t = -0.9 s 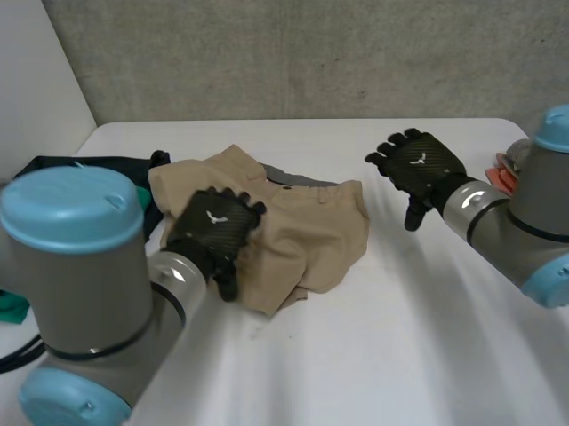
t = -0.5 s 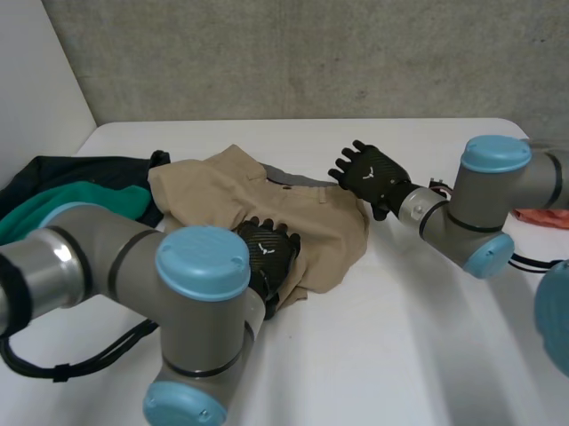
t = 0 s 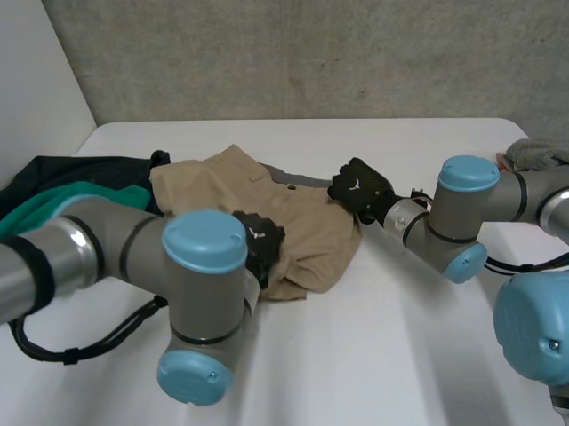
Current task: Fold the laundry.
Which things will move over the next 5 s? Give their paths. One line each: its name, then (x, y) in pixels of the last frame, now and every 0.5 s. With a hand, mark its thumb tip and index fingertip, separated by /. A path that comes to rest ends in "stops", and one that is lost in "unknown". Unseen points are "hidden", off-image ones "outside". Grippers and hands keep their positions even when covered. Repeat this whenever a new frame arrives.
khaki shorts: (259, 221) (242, 239) (229, 248) (248, 206) (284, 155) (283, 196) (282, 238) (281, 257) (282, 243) (282, 229) (280, 223)
left robot hand: (264, 285)/(282, 233) (205, 245)/(218, 204) (183, 247)/(192, 213) (174, 193)/(181, 161) (160, 117)/(167, 81) (166, 195)/(176, 151) (171, 274)/(186, 221) (176, 318)/(194, 260) (181, 311)/(200, 253) (186, 304)/(207, 246) (171, 312)/(194, 250)
right robot hand: (365, 220)/(331, 194) (370, 221)/(340, 177) (351, 219)/(320, 177) (364, 168)/(332, 127) (408, 121)/(377, 68) (391, 188)/(358, 136) (375, 254)/(339, 203) (368, 293)/(330, 241) (376, 291)/(337, 234) (383, 289)/(344, 226) (398, 269)/(357, 206)

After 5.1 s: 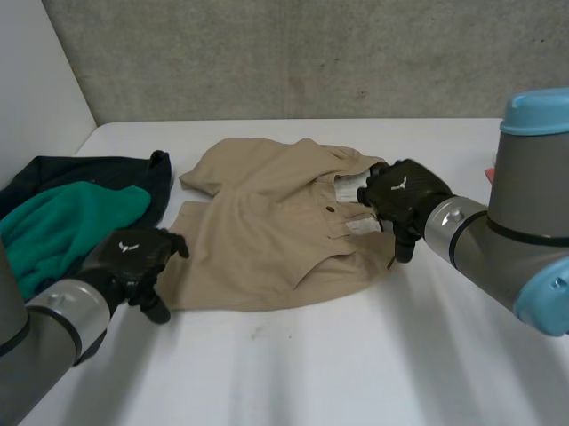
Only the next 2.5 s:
khaki shorts: (279, 225) (279, 225) (274, 221) (293, 239) (310, 248) (311, 248)
left robot hand: (163, 319)/(185, 255) (167, 328)/(180, 272) (176, 293)/(189, 256) (167, 238)/(180, 172) (201, 352)/(220, 298) (215, 344)/(231, 300)
right robot hand: (403, 259)/(361, 199) (370, 257)/(337, 231) (402, 248)/(369, 214) (427, 209)/(395, 166) (434, 255)/(411, 212) (433, 258)/(410, 215)

